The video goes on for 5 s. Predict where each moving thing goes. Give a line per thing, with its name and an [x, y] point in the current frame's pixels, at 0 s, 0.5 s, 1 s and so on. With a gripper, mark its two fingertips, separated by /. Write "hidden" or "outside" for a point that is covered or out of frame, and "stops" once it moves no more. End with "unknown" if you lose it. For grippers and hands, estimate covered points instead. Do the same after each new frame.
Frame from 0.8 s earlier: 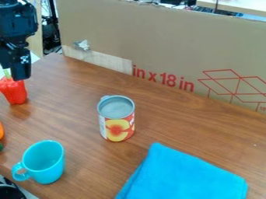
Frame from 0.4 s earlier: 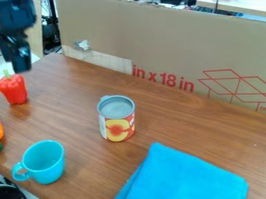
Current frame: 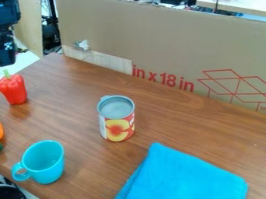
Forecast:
red bell pepper: [13, 89] [13, 89] [13, 89] [13, 89] [15, 90] [24, 89] [33, 88] [44, 94] [49, 106] [49, 115] [52, 114]
robot gripper: [7, 64]/[0, 55] [5, 72]/[0, 63] [4, 81]/[0, 70] [11, 83]/[2, 73] [11, 78]/[7, 75] [21, 81]/[18, 78] [32, 85]/[28, 81] [41, 90]/[37, 87] [43, 100]/[40, 96] [43, 107]/[40, 104] [46, 104]/[43, 101]

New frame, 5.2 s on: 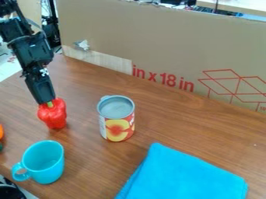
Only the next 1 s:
robot gripper: [48, 102]/[44, 98] [54, 89]/[47, 92] [31, 76]/[21, 72]

